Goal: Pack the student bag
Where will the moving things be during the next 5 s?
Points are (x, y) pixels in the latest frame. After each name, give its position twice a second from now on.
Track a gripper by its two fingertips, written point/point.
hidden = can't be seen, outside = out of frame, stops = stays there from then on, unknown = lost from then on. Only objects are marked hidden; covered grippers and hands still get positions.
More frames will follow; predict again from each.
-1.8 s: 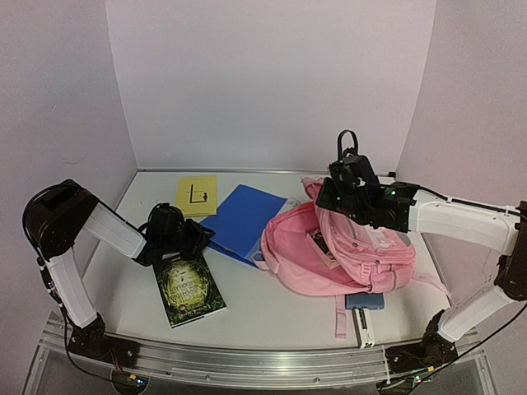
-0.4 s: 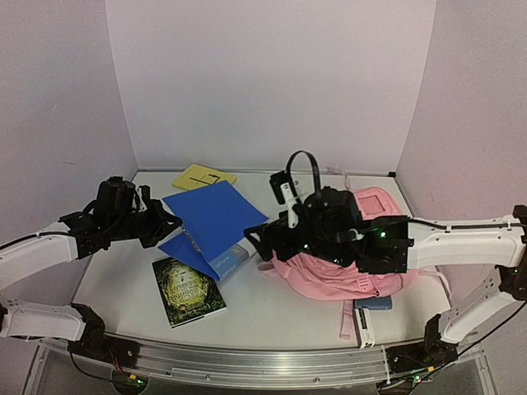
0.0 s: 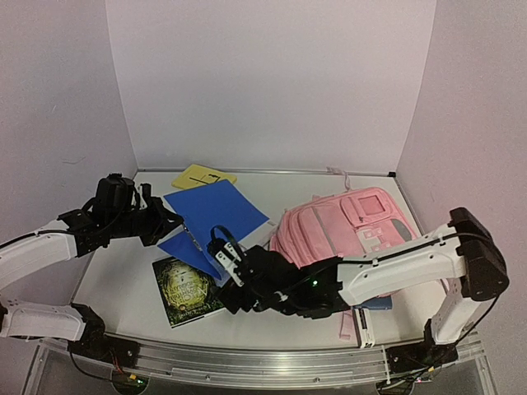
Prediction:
blue clip file folder: (215, 228) (217, 227) (225, 217) (226, 204) (226, 202) (225, 207) (224, 213) (196, 211) (193, 216) (193, 221) (195, 225)
robot's left gripper: (182, 220)/(182, 220) (182, 223)/(182, 223) (166, 226)/(181, 208) (164, 229)/(182, 203) (185, 215)/(200, 190) (195, 212)/(207, 195) (198, 206)/(200, 203) (167, 205)/(168, 203) (163, 211)/(165, 209) (164, 214)/(165, 212) (164, 219)/(166, 217)
robot's right gripper: (215, 286)/(241, 256) (209, 282)/(231, 255) (226, 252)/(227, 251) (228, 234)/(228, 234) (228, 233)/(228, 233) (228, 235)/(228, 235) (223, 241)/(234, 234) (257, 221)/(293, 208) (296, 237)/(318, 229) (306, 234)/(320, 230) (309, 220)/(326, 217)

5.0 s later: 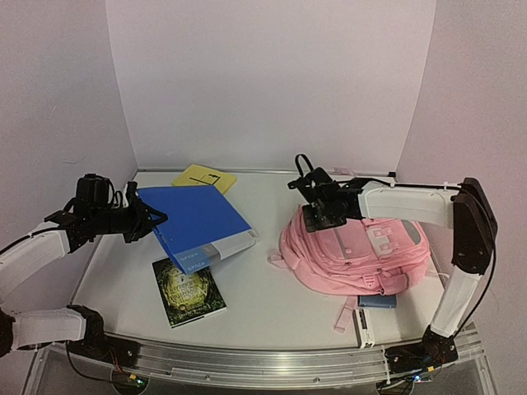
blue clip file folder: (195, 225) (197, 227) (205, 229) (205, 227) (201, 220) (204, 217) (219, 220) (235, 223) (253, 225) (277, 228) (303, 229)
pink backpack: (354, 243) (354, 243) (349, 242) (331, 238) (329, 236) (328, 235) (329, 233) (329, 231) (327, 231) (323, 232) (319, 232)
small blue wallet: (376, 295) (376, 295) (371, 295) (365, 295) stops
robot's left gripper: (164, 219)/(166, 217) (165, 220)/(166, 218) (172, 222)/(173, 220) (177, 216)/(177, 213) (171, 201)/(171, 198) (162, 189)/(162, 187) (168, 202)/(168, 199) (191, 209)/(191, 206) (212, 209)/(213, 207) (249, 218)/(250, 215) (277, 228)/(278, 227)
robot's right gripper: (310, 220)/(326, 217) (315, 233)/(327, 230) (318, 226)/(319, 226) (306, 202)/(307, 202) (305, 201)/(306, 201) (312, 192)/(313, 192) (317, 183)/(318, 183) (312, 182)/(313, 182) (309, 181)/(310, 182) (306, 185)/(306, 185) (303, 184)/(304, 185)

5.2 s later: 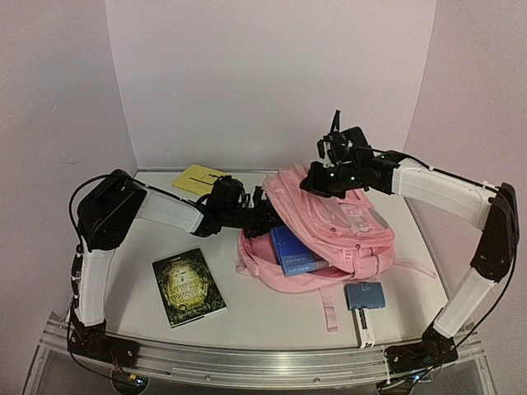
blue clip file folder: (313, 230) (307, 232) (296, 237) (280, 243) (279, 242) (279, 239) (272, 238) (272, 238) (272, 238) hidden hidden
pink backpack: (318, 232) (314, 236) (304, 240) (291, 244) (288, 241) (281, 236) (270, 232) (269, 232) (270, 231) (271, 227) (273, 225)
robot's left gripper: (283, 224)/(284, 223) (286, 224)/(289, 221) (244, 229)/(264, 220) (209, 241)/(232, 235) (206, 252)/(221, 248) (228, 263)/(234, 262) (249, 271)/(268, 272) (198, 231)/(222, 222) (210, 256)/(232, 247) (241, 257)/(264, 255) (218, 244)/(241, 244)
robot's right gripper: (303, 186)/(304, 186) (304, 188)/(305, 188) (314, 171)/(338, 178) (348, 211)/(375, 222) (340, 244)/(357, 256) (324, 223)/(336, 230) (305, 196)/(327, 201) (322, 200)/(344, 209) (314, 258)/(327, 264) (326, 243)/(331, 246) (333, 216)/(349, 222)

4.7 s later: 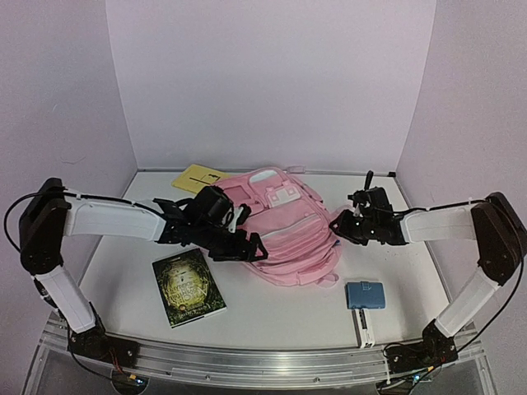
robot's left gripper: (241, 256)/(266, 256) (210, 250)/(227, 250) (225, 254)/(235, 256) (230, 256)/(233, 257) (229, 257)/(231, 258) (227, 259)/(227, 259) (219, 263)/(228, 266) (224, 260)/(233, 263) (233, 266)/(234, 267) (235, 270)/(236, 270) (240, 277)/(242, 278)
robot's right gripper: (332, 226)/(340, 230) (331, 215)/(348, 219) (318, 230)/(336, 230) (321, 232)/(337, 231) (304, 246)/(323, 242) (256, 261)/(280, 250) (249, 270)/(268, 259) (262, 262)/(265, 261) (263, 262)/(265, 261) (263, 263)/(263, 263) (265, 267)/(265, 267)

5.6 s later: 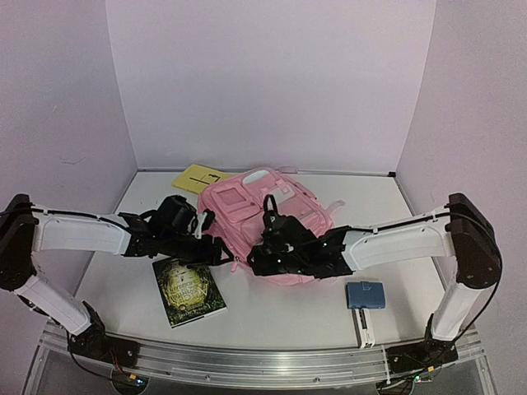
pink backpack: (266, 224) (267, 221) (268, 219) (273, 214) (277, 220) (278, 221) (277, 222) (276, 223) (261, 226) stops
robot's left gripper: (215, 261)/(233, 258) (194, 239)/(213, 228) (203, 232)/(217, 222) (222, 226)/(223, 226) (231, 232)/(231, 232) (230, 235)/(231, 234) (230, 234)/(230, 234) (224, 236)/(224, 236) (202, 228)/(202, 228) (193, 214)/(212, 212) (250, 240)/(266, 252)
robot's right gripper: (250, 260)/(270, 258) (246, 270)/(265, 268) (259, 268)/(276, 267) (272, 258)/(293, 258) (259, 273)/(281, 275) (272, 273)/(287, 275) (272, 271)/(280, 272) (278, 275)/(280, 276) (292, 284)/(293, 284) (291, 277)/(292, 277) (291, 277)/(292, 277)

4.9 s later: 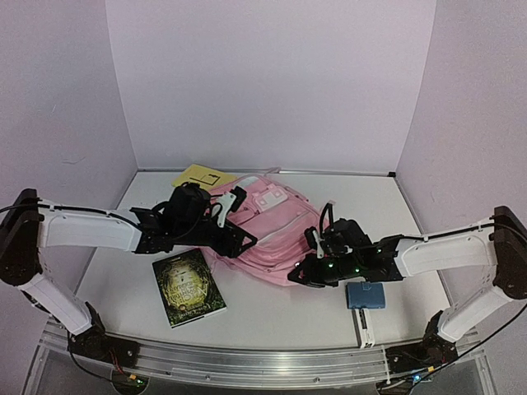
pink backpack: (260, 229) (259, 229) (258, 230) (258, 231) (258, 232) (256, 233) (253, 232) (255, 233) (254, 235) (249, 238) (244, 241)
robot's left gripper: (239, 231)/(256, 241) (274, 250)/(287, 264) (282, 257)/(292, 269) (291, 273)/(295, 277) (286, 273)/(286, 273) (259, 270)/(259, 270) (245, 265)/(248, 269) (272, 227)/(290, 246) (289, 241)/(296, 248) (289, 253)/(289, 253) (241, 282)/(241, 282)
robot's right gripper: (291, 277)/(292, 277) (291, 277)/(292, 278) (293, 279)/(294, 279) (295, 279)/(296, 279) (303, 274)/(303, 274) (316, 262)/(316, 262) (309, 260)/(309, 260) (307, 247)/(308, 247) (305, 250)/(305, 250) (310, 253)/(311, 253) (323, 230)/(335, 238)

